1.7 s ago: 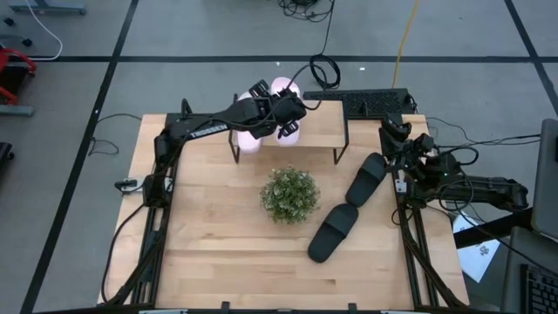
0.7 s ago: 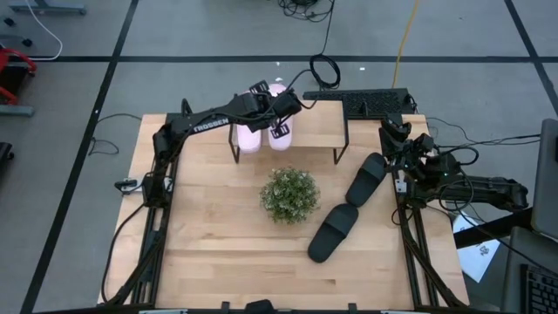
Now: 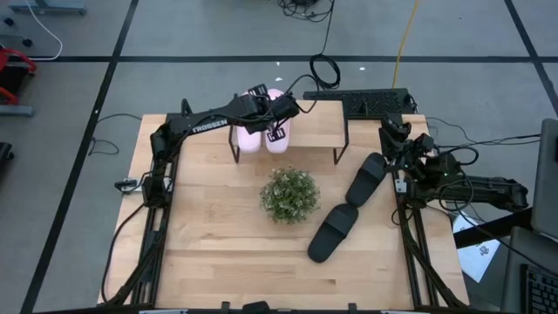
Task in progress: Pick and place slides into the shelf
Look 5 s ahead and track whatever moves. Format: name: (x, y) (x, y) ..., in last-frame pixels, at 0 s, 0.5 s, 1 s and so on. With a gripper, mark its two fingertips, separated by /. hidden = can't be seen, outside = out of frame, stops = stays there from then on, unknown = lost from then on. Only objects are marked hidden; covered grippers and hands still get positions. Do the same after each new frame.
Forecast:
robot's left gripper: (271, 109)/(271, 109) (269, 110)/(269, 110) (267, 111)/(267, 111) (266, 111)/(266, 111) (264, 110)/(264, 110) (264, 110)/(264, 110) (264, 110)/(264, 110) (265, 111)/(265, 111) (263, 107)/(264, 112) (254, 93)/(256, 101) (211, 79)/(218, 86)
robot's right gripper: (381, 127)/(383, 120) (382, 126)/(383, 119) (381, 126)/(383, 120) (382, 126)/(383, 120) (381, 126)/(383, 120) (382, 126)/(383, 120) (382, 126)/(383, 120) (381, 126)/(383, 120) (382, 126)/(383, 120) (381, 127)/(383, 120) (368, 137)/(368, 126)

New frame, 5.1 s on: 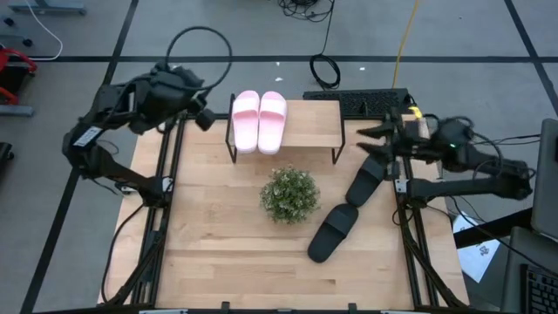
robot's left gripper: (205, 82)/(212, 90) (199, 97)/(205, 105) stops
robot's right gripper: (357, 143)/(357, 132) (356, 183)/(358, 174) (367, 193)/(371, 186) (371, 187)/(376, 180) (372, 188)/(377, 181) (374, 185)/(378, 178) (372, 181)/(377, 175) (373, 177)/(378, 171) (370, 176)/(375, 169) (372, 177)/(376, 171) (376, 173)/(377, 171)

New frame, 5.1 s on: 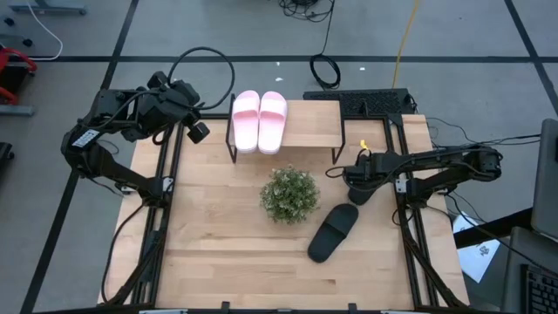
black slide: (364, 178) (374, 176) (367, 155) (344, 130) (329, 115) (329, 117) (328, 118) stops
robot's right gripper: (377, 173)/(377, 172) (385, 172)/(385, 172) (375, 146)/(375, 146) (334, 105)/(334, 105) (327, 96)/(327, 96) (325, 101)/(325, 101) (328, 102)/(328, 102) (331, 102)/(331, 102) (333, 107)/(333, 107) stops

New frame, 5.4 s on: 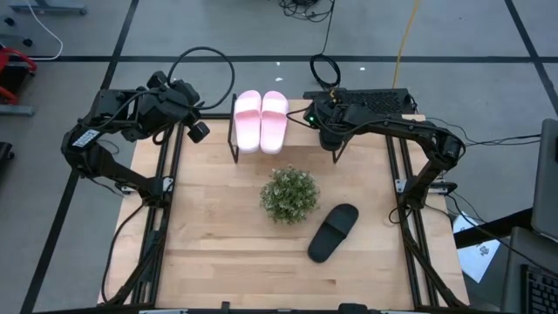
robot's right gripper: (333, 108)/(333, 105) (331, 111)/(332, 103) (329, 113)/(329, 103) (340, 105)/(341, 95) (333, 137)/(341, 124) (343, 221)/(344, 207) (340, 241)/(343, 228) (337, 243)/(341, 231) (340, 236)/(345, 225) (340, 237)/(345, 226) (345, 232)/(351, 223)

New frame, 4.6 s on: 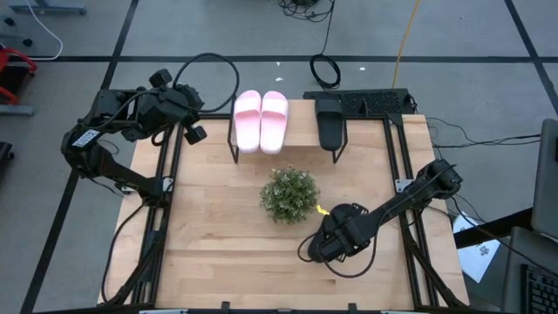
black slide: (333, 233) (335, 234) (336, 234) (342, 233) (351, 220) (338, 186) (318, 147) (302, 116) (301, 115) (302, 118) (304, 120)
robot's right gripper: (341, 236)/(346, 225) (346, 231)/(351, 223) (346, 226)/(350, 221) (355, 219)/(355, 219) (368, 209)/(368, 209) (342, 154)/(342, 154) (317, 97)/(317, 97) (312, 99)/(312, 99) (309, 100)/(309, 100) (312, 102)/(312, 102) (314, 105)/(314, 105)

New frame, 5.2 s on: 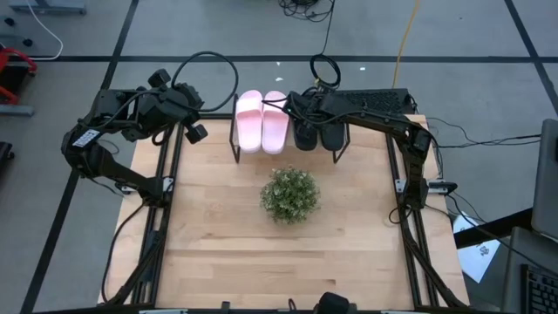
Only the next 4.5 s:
robot's right gripper: (314, 105)/(314, 105) (312, 106)/(312, 106) (310, 108)/(310, 108) (306, 111)/(309, 106) (303, 109)/(306, 103) (304, 115)/(307, 109) (300, 118)/(302, 110) (300, 118)/(304, 107) (299, 118)/(303, 107) (300, 113)/(305, 102)

